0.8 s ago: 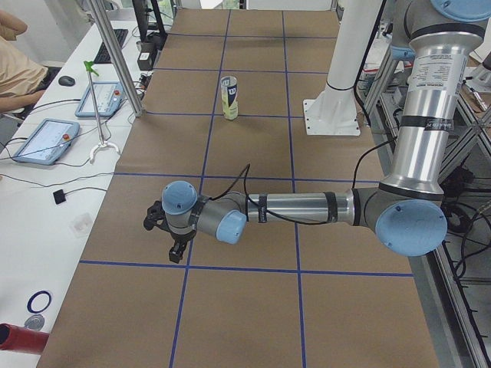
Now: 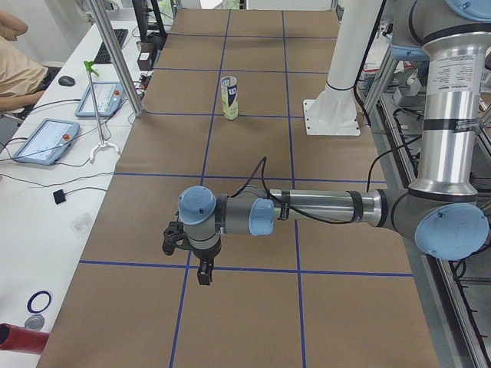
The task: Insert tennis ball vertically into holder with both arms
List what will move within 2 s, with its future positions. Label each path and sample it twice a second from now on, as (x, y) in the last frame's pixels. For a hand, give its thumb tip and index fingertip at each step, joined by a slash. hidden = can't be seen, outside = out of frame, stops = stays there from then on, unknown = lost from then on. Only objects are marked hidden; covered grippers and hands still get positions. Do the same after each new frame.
human hand on the right: outside outside (10, 14)/(9, 10) (33, 33)/(35, 31) (56, 52)/(60, 52)

